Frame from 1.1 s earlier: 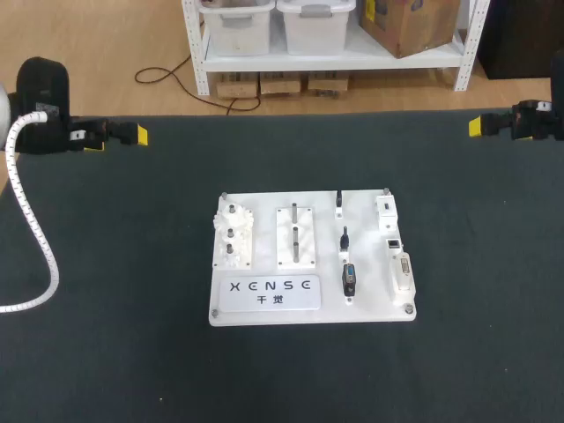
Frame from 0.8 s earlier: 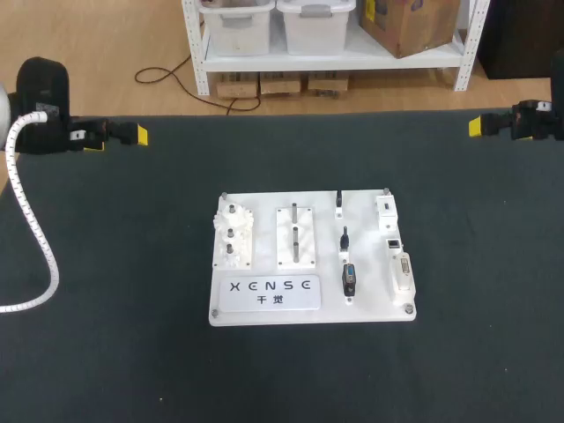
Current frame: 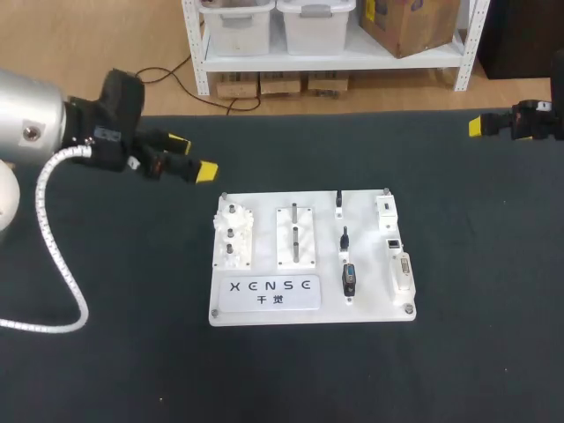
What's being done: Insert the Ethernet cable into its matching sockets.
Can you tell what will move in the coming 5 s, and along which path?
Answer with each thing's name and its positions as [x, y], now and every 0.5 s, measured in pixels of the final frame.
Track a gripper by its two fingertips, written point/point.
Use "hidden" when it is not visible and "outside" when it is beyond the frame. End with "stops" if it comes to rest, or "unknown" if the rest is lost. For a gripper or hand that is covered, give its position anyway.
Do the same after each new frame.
black Ethernet plug: [345, 241] [345, 241] [345, 241] [345, 241] [345, 241] [345, 241] [345, 241] [345, 241] [345, 239] [348, 231] [377, 226]
robot's left gripper: [187, 149]/[212, 172] [211, 177]/[214, 217] [221, 195]/[225, 238] stops
robot's right gripper: [473, 131]/[512, 134] [473, 131]/[512, 134] [473, 131]/[512, 134] [468, 132]/[507, 135] [377, 153]/[422, 155] [334, 211]/[386, 209] [324, 237]/[378, 231] [330, 241]/[368, 237] [342, 240]/[351, 239] [344, 232]/[351, 231] [374, 224]/[381, 223]

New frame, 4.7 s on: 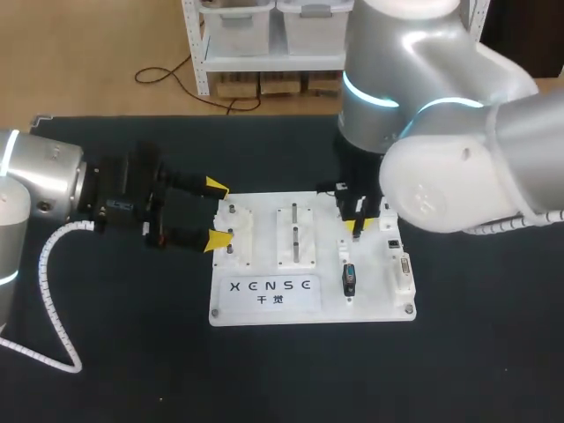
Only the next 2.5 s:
black Ethernet plug: [358, 227] [390, 225] [399, 229] stops
robot's right gripper: [353, 228]/[361, 227] [386, 225]/[394, 224] [395, 229]/[403, 228] stops

